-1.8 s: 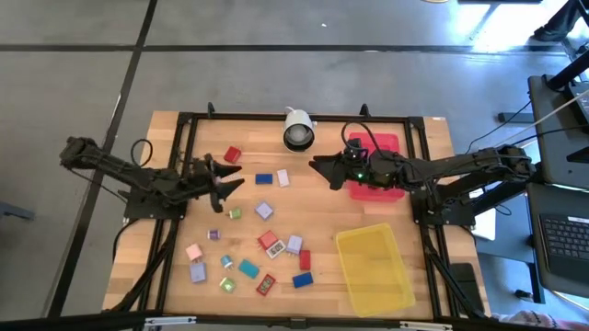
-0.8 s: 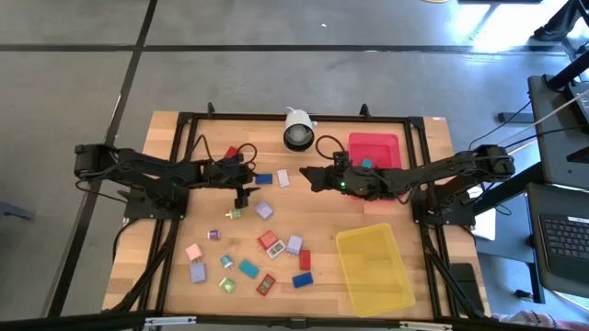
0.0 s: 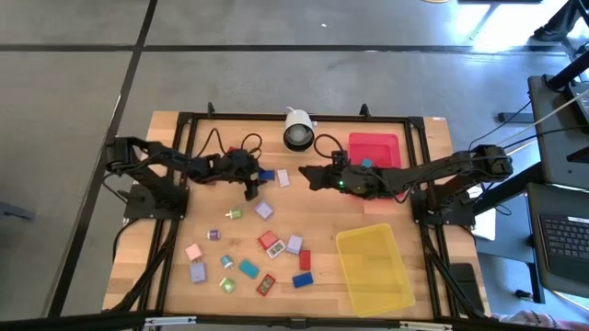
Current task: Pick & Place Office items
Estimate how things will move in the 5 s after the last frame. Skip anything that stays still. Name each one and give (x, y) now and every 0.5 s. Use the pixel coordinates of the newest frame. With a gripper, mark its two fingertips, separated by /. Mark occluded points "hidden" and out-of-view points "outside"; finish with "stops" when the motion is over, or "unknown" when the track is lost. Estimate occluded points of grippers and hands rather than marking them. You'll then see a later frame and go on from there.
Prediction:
blue rectangular block: (266, 175) (266, 178) (266, 178) (269, 173) (275, 167) (286, 162) (289, 162) (290, 163) stops
robot's left gripper: (263, 175)/(265, 185) (267, 169)/(269, 180) (262, 174)/(264, 185) (264, 173)/(266, 180) (273, 164)/(275, 173) (288, 158)/(291, 168) (284, 163)/(287, 173) (289, 155)/(292, 165) (289, 160)/(292, 171) stops
robot's right gripper: (299, 168)/(306, 167) (298, 172)/(305, 170) (297, 174)/(303, 173) (297, 175)/(303, 173) (299, 165)/(305, 168) (285, 158)/(291, 160) (289, 160)/(295, 159) (290, 167)/(298, 166) (292, 162)/(297, 161) stops

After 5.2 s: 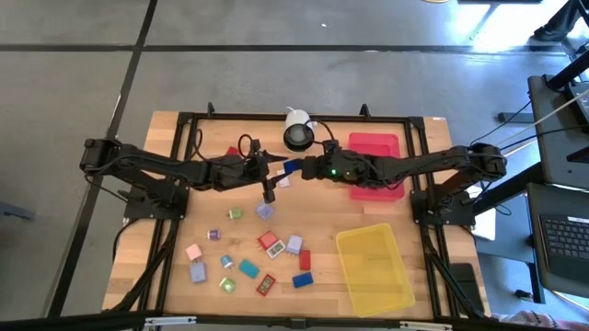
blue rectangular block: (294, 165) (330, 160) (358, 167) (361, 172) (360, 175) stops
robot's left gripper: (289, 159)/(292, 172) (284, 158)/(289, 171) (279, 151)/(287, 159) (276, 149)/(286, 154) (270, 161)/(280, 169) (273, 172)/(277, 186) (281, 170)/(280, 185) (290, 172)/(291, 186) (280, 166)/(282, 180) stops
robot's right gripper: (295, 160)/(298, 160) (335, 152)/(338, 152) (365, 165)/(369, 164) (370, 170)/(375, 170) (362, 167)/(374, 167) (340, 143)/(352, 141) (331, 136)/(341, 134) stops

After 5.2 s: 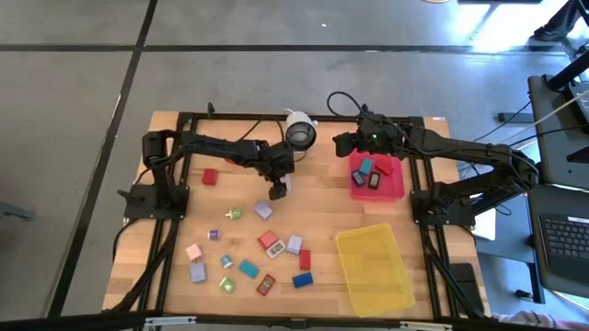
white rectangular block: (285, 181) (285, 182) (293, 179) (298, 177) (298, 177) (298, 177) (298, 177) (298, 177) hidden hidden hidden
robot's left gripper: (285, 178)/(287, 191) (277, 175)/(277, 189) (287, 173)/(287, 187) (285, 166)/(289, 180) (263, 155)/(269, 168) (245, 136)/(251, 150) (231, 127)/(238, 142) (230, 126)/(237, 141) (230, 126)/(237, 141) (230, 125)/(237, 140) (227, 118)/(236, 132)
robot's right gripper: (333, 139)/(344, 136) (333, 141)/(343, 138) (333, 140)/(343, 138) (331, 142)/(341, 140) (304, 169)/(313, 161) (294, 186)/(302, 174) (293, 179)/(304, 166) (293, 186)/(303, 174) (295, 184)/(302, 176) (314, 177)/(320, 171) (367, 144)/(376, 143)

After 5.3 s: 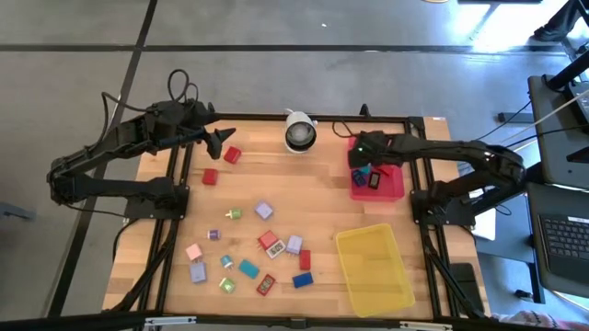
red wall charger: (210, 177) (210, 177) (210, 177) (210, 177) (210, 177) (209, 177) (210, 177) (225, 158) (253, 139) (267, 137) (271, 141)
robot's left gripper: (226, 116)/(236, 129) (223, 113)/(234, 125) (222, 128)/(234, 137) (208, 156)/(223, 163) (200, 173)/(215, 178) (201, 175)/(216, 177) (205, 178)/(216, 180) (223, 159)/(233, 162) (259, 130)/(266, 139) (274, 140)/(280, 152) (277, 140)/(283, 151)
robot's right gripper: (363, 158)/(372, 158) (350, 155)/(359, 155) (347, 155)/(359, 154) (355, 153)/(370, 152) (361, 139)/(374, 140) (362, 138)/(375, 139) (361, 138)/(374, 138) (352, 129)/(362, 132) (334, 123)/(339, 127) (297, 129)/(305, 131) (278, 136)/(288, 134)

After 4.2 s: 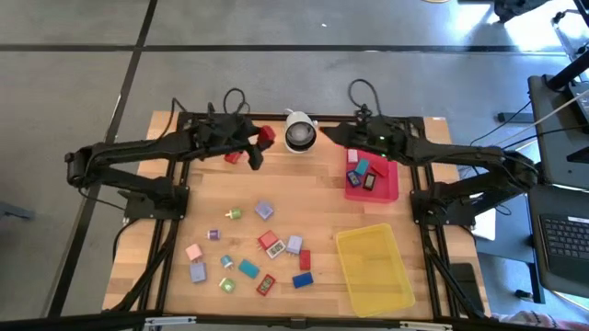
red wall charger: (265, 135) (269, 139) (273, 143) (274, 145) (277, 144) (287, 139) (307, 161) (334, 200) (344, 220) (354, 241) (362, 257)
robot's left gripper: (268, 131)/(274, 142) (276, 142)/(281, 154) (277, 138)/(282, 150) (281, 142)/(284, 155) (281, 138)/(285, 153) (281, 138)/(288, 153) (279, 138)/(288, 151) (279, 138)/(287, 152) (279, 138)/(286, 152) (277, 141)/(284, 154) (275, 144)/(281, 156)
robot's right gripper: (319, 128)/(325, 131) (290, 133)/(300, 134) (275, 141)/(285, 138) (274, 149)/(284, 145) (276, 149)/(280, 147) (280, 146)/(283, 144) (308, 143)/(312, 140) (335, 205)/(340, 201) (359, 248)/(366, 245) (366, 263)/(373, 259) (356, 259)/(365, 253)

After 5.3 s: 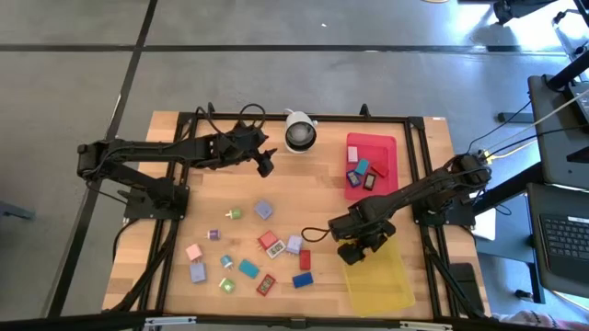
red wall charger: hidden (233, 154) (233, 154) (231, 154) (230, 156) (229, 156) hidden hidden (274, 139) stops
robot's left gripper: (269, 137)/(277, 149) (245, 135)/(259, 144) (233, 142)/(249, 147) (230, 147)/(245, 153) (223, 147)/(239, 153) (221, 153)/(236, 159) (226, 157)/(237, 161) (246, 145)/(255, 151) (273, 136)/(280, 146) stops
robot's right gripper: (362, 261)/(374, 252) (375, 223)/(386, 213) (375, 172)/(386, 161) (372, 158)/(383, 148) (362, 142)/(373, 132) (362, 137)/(373, 128) (358, 133)/(370, 125) (332, 122)/(343, 117) (292, 134)/(297, 132) (275, 142)/(283, 138) (271, 144)/(277, 141)

